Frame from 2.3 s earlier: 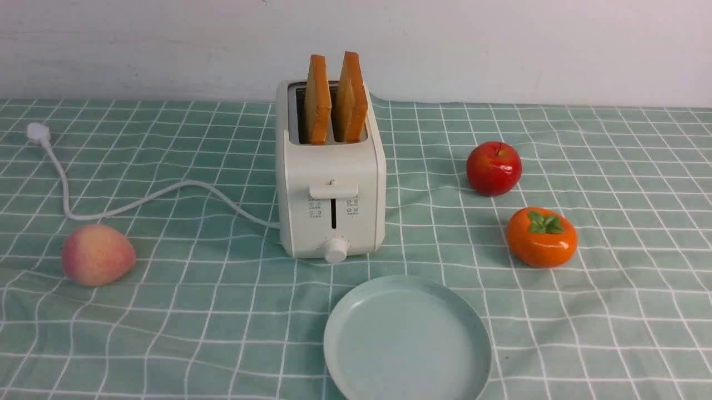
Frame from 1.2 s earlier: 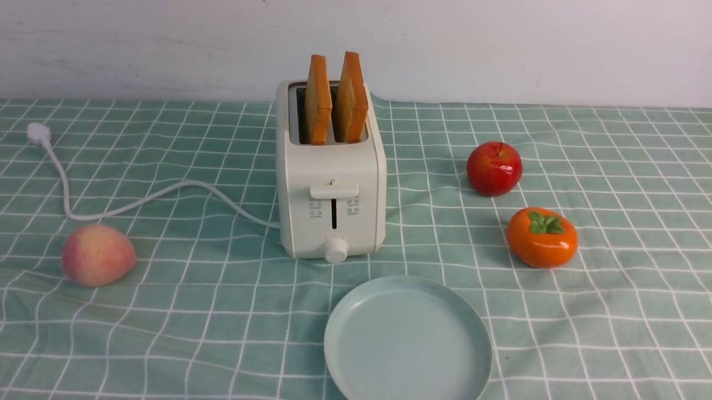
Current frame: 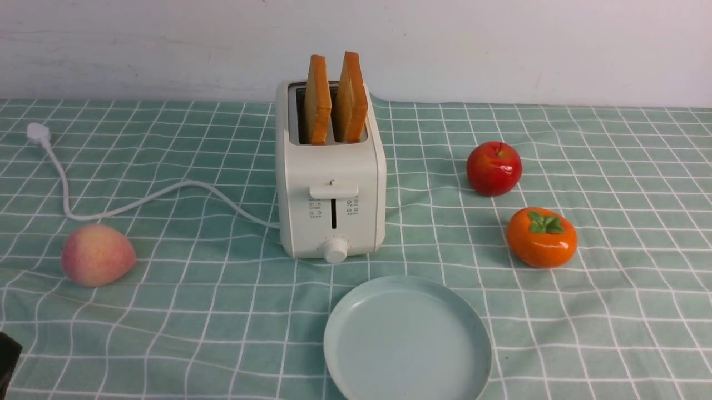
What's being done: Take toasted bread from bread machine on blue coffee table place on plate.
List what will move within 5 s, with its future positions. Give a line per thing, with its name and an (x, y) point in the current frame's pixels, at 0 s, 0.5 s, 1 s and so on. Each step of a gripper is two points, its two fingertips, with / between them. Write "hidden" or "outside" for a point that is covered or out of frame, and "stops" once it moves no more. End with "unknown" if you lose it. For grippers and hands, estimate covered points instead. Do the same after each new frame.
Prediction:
toasted bread slice: (352, 106) (352, 106) (352, 106) (352, 106) (352, 106) (352, 106) (351, 105) (353, 89) (395, 36) (393, 159) (359, 321)
robot's left gripper: outside/(8, 346) outside outside outside (18, 316)/(51, 300) (109, 262)/(139, 264) (126, 235)/(155, 241) (137, 244)/(165, 249) (137, 245)/(166, 250) (137, 247)/(166, 252) (145, 256)/(172, 260)
robot's right gripper: outside outside outside outside (608, 115)/(634, 121) (405, 100)/(431, 102) (336, 83)/(365, 83) (338, 97)/(361, 94) (405, 2)/(415, 1) (521, 146)/(530, 147) (385, 282)/(390, 283)

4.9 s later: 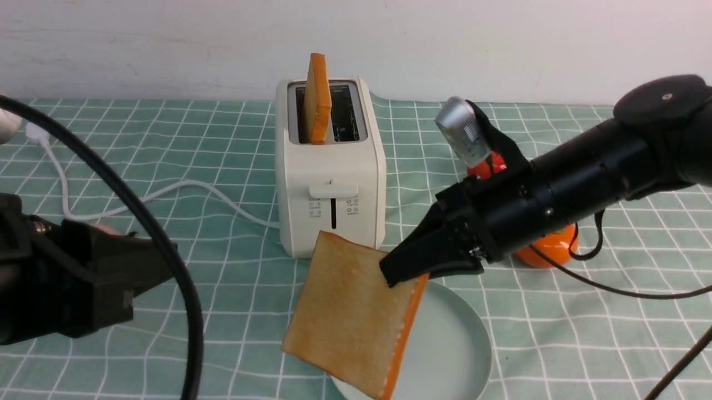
toasted bread slice: (355, 314) (373, 342) (379, 352) stops
toasted bread slice: (318, 107) (318, 107) (318, 107) (319, 107) (318, 107) (313, 70) (334, 91) (434, 301) (409, 314) (397, 320) (397, 320)
robot's left gripper: (144, 254)/(172, 259) (146, 234)/(174, 238) (242, 82)/(281, 77) (291, 110)/(328, 105) (297, 83)/(334, 76) (315, 102)/(328, 100) outside (413, 297)/(420, 296) (375, 271)/(415, 262) (321, 218)/(374, 214) (239, 276)/(251, 277)
robot's right gripper: (385, 270)/(390, 273) (408, 297)/(432, 295) (483, 137)/(510, 126) (560, 223)/(578, 202) (568, 243)/(589, 222) (569, 246)/(590, 226) (578, 252)/(601, 229) (582, 255)/(606, 231) (584, 255)/(609, 234) (668, 294)/(672, 293) outside

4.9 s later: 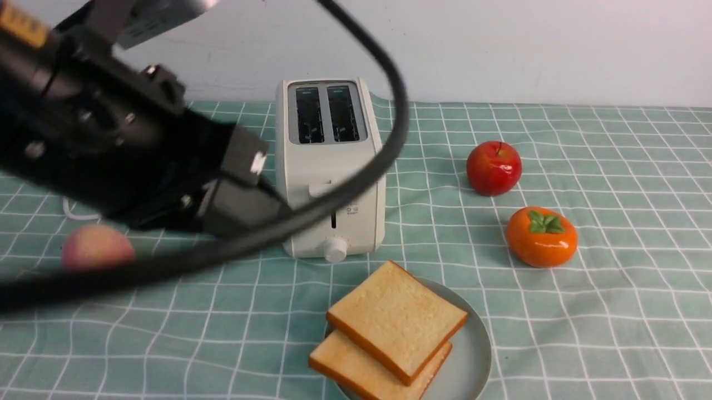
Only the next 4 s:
robot's left gripper: (262, 221)/(288, 221) outside outside (8, 374)/(8, 374) outside outside outside outside outside

